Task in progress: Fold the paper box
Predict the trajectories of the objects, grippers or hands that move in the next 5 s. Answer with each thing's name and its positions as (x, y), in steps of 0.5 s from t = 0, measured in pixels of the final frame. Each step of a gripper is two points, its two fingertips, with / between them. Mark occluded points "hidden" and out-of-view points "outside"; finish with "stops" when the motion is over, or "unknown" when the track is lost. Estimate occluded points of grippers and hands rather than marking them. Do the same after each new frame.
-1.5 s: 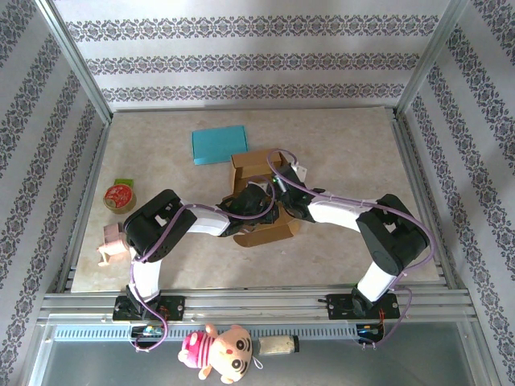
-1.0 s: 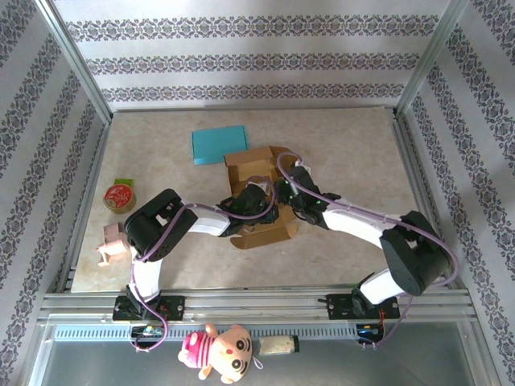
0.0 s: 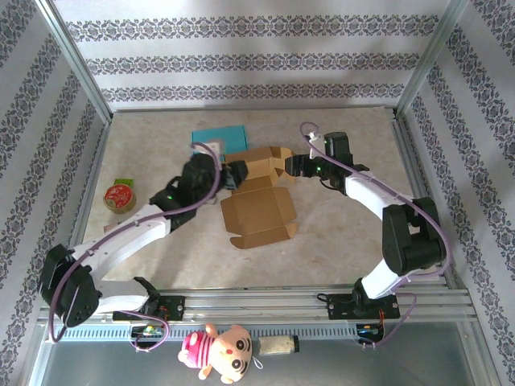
robot's left gripper: (232, 165)/(245, 165) (212, 169)/(230, 160) (226, 170)/(236, 164) (228, 169)/(239, 164) (229, 170)/(241, 166) (219, 157)/(238, 153) (274, 198)/(274, 198) (292, 195)/(292, 195) (287, 199)/(287, 199) (283, 197)/(283, 197) (269, 193)/(269, 193)
robot's right gripper: (286, 163)/(301, 161) (285, 164)/(295, 164) (285, 167)/(290, 168) (285, 166)/(289, 166) (287, 157)/(290, 156) (290, 162)/(291, 162) (290, 162)/(291, 162) (291, 164)/(293, 163) (290, 167)/(292, 167) (294, 175)/(295, 175) (294, 175)/(295, 175)

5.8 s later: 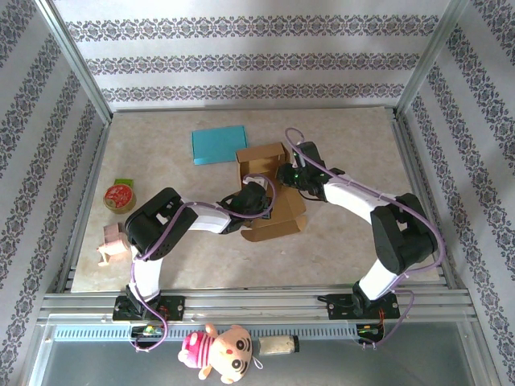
robot's left gripper: (269, 204)/(269, 204) (269, 204)/(269, 204) (271, 203)/(271, 203) (272, 203)/(272, 203) (274, 203)/(274, 203) (274, 200)/(274, 200) (216, 161)/(241, 156) (221, 169)/(236, 161) (229, 167)/(240, 161) stops
robot's right gripper: (280, 174)/(285, 176) (268, 173)/(280, 172) (265, 182)/(277, 175) (282, 167)/(295, 159) (311, 142)/(324, 133) (296, 154)/(303, 142) (289, 157)/(294, 144) (284, 160)/(287, 147) (274, 163)/(277, 151) (268, 161)/(270, 150) (264, 144)/(264, 143)

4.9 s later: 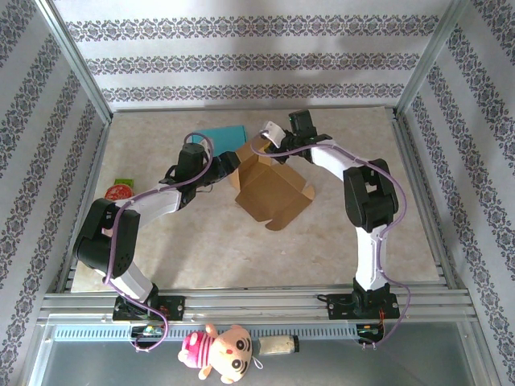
brown cardboard box: (270, 183) (256, 195) (250, 198) (250, 194) (264, 186) (282, 176) (273, 182) stops
robot's left gripper: (229, 166)/(239, 159) (220, 158)/(231, 151) (222, 163)/(232, 155) (223, 162)/(233, 154) (197, 143)/(219, 139) (177, 159)/(203, 153) (182, 162)/(208, 155) (210, 156)/(233, 169) (231, 157)/(247, 179) (242, 151)/(251, 166) (246, 162)/(246, 162)
robot's right gripper: (265, 149)/(266, 148) (263, 152)/(264, 151) (263, 167)/(265, 166) (265, 162)/(266, 162) (279, 124)/(280, 123) (257, 186)/(255, 185) (257, 188)/(251, 181) (291, 161)/(312, 140) (296, 176)/(314, 167) (300, 168)/(309, 164) (301, 167)/(302, 167)

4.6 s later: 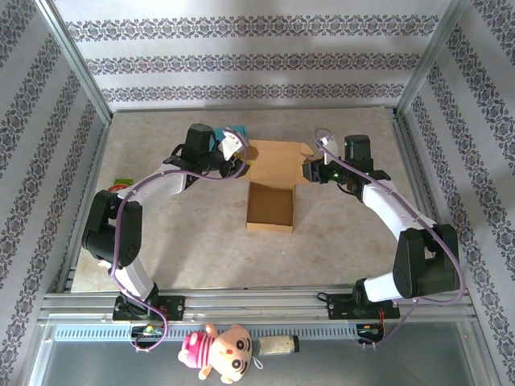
brown cardboard box: (272, 183) (270, 180) (276, 179) (282, 177) (286, 180) (283, 182) (285, 196) (294, 203) stops
robot's left gripper: (243, 153)/(250, 164) (246, 160)/(246, 160) (251, 149)/(251, 149) (256, 162)/(256, 162) (261, 168)/(261, 168) (263, 167)/(264, 166) (264, 191)/(269, 191) (267, 210)/(273, 211) (272, 213)/(281, 216) (253, 170)/(263, 169) (264, 178)/(278, 176)
robot's right gripper: (302, 167)/(309, 164) (300, 165)/(300, 165) (299, 149)/(299, 149) (302, 162)/(302, 162) (304, 166)/(304, 166) (304, 176)/(304, 176) (298, 193)/(307, 191) (300, 206)/(326, 197) (303, 209)/(325, 195) (323, 159)/(344, 163) (321, 178)/(338, 186)

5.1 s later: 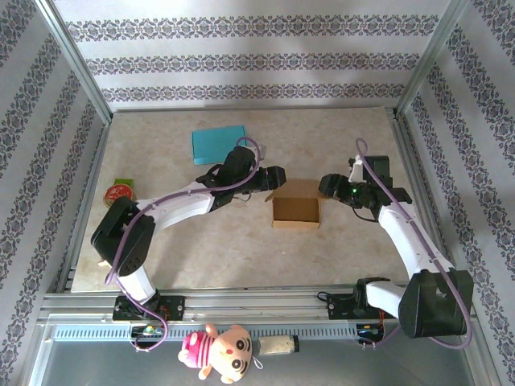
brown cardboard box: (296, 203) (294, 205) (292, 207) (290, 207) (286, 206) (282, 205) (282, 200) (284, 197) (285, 196) (277, 183) (271, 173)
robot's left gripper: (271, 178)/(284, 176) (267, 199)/(277, 197) (265, 191)/(277, 189) (265, 201)/(273, 200) (260, 193)/(270, 191) (239, 190)/(255, 184) (245, 193)/(260, 185) (252, 196)/(266, 187) (266, 196)/(275, 187) (266, 185)/(272, 178) (253, 171)/(259, 163)
robot's right gripper: (321, 185)/(338, 193) (317, 202)/(333, 208) (310, 190)/(328, 198) (305, 197)/(319, 202) (299, 190)/(308, 194) (297, 190)/(300, 192) (298, 185)/(300, 186) (303, 183)/(304, 184) (303, 183)/(304, 184) (307, 161)/(317, 168) (255, 216)/(266, 185)

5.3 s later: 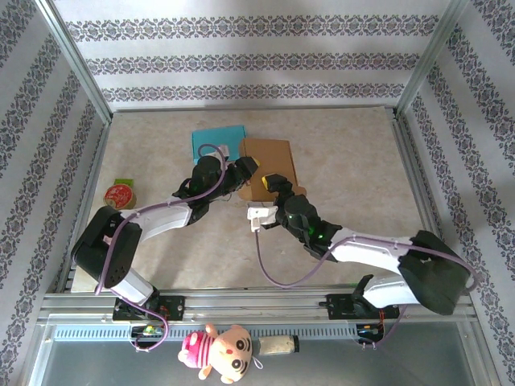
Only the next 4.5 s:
brown cardboard box: (270, 170) (264, 165) (269, 160) (270, 151) (268, 195) (266, 195) stops
robot's left gripper: (251, 171)/(258, 164) (246, 168)/(252, 160) (245, 165)/(250, 153) (193, 138)/(218, 141) (208, 176)/(226, 201) (211, 184)/(229, 208) (209, 176)/(232, 196) (207, 163)/(230, 169) (214, 173)/(233, 179) (216, 174)/(233, 180)
robot's right gripper: (260, 204)/(264, 179) (262, 183)/(266, 167) (266, 177)/(270, 168) (272, 159)/(278, 148) (268, 202)/(269, 192) (264, 195)/(264, 178) (255, 180)/(260, 160) (295, 161)/(311, 159) (293, 178)/(300, 177) (294, 178)/(295, 178)

